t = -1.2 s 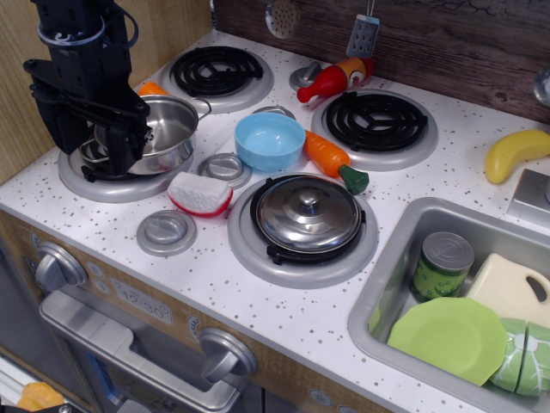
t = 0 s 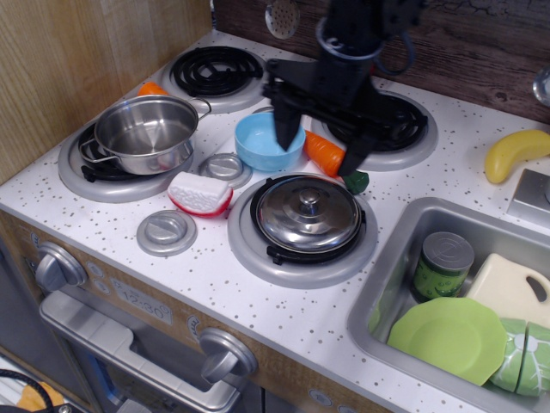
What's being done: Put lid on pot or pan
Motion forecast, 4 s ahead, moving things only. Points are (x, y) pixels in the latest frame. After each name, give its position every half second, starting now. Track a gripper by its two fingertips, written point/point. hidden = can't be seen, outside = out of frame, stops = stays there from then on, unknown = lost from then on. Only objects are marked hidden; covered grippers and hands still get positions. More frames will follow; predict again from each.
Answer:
silver pot lid: (308, 213) (308, 213) (308, 213) (307, 214) (302, 214) (291, 202) (210, 134) (150, 110) (142, 118)
black robot gripper: (284, 148)/(345, 176) (297, 171)/(353, 192) (283, 186)/(339, 203) (276, 187)/(329, 202) (283, 200)/(317, 212) (280, 185)/(303, 194) (203, 115)/(224, 125) (143, 92)/(160, 102) (132, 98)/(151, 112)

